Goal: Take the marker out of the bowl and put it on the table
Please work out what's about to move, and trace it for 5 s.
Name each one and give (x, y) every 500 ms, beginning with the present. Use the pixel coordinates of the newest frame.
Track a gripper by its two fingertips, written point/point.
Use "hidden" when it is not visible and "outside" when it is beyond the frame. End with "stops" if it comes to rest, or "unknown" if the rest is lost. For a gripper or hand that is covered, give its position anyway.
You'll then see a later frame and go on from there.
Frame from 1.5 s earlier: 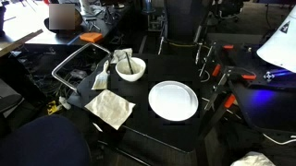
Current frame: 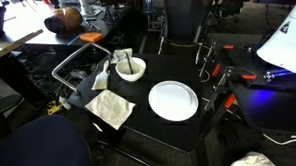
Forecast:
gripper: outside outside outside (155, 3)/(136, 8) (148, 18)/(128, 26) (147, 20)/(126, 27) (149, 31)/(129, 39) (144, 46)/(124, 53) (142, 53)/(123, 60) (138, 59)/(125, 64) (136, 63)/(124, 68)

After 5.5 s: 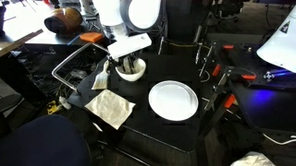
black marker: (129, 63) (127, 64) (123, 59) (127, 46) (142, 43) (154, 48) (162, 56) (162, 62) (159, 67) (158, 69) (158, 69)
gripper: (132, 67)/(124, 70) (128, 68)/(125, 69) (122, 59)/(120, 60) (126, 44)/(124, 45) (142, 41)/(140, 41) (154, 48)/(152, 49) (164, 57)/(162, 57) (165, 64)/(162, 64) (161, 67)/(156, 68) (164, 62)/(150, 64) (166, 54)/(148, 55)

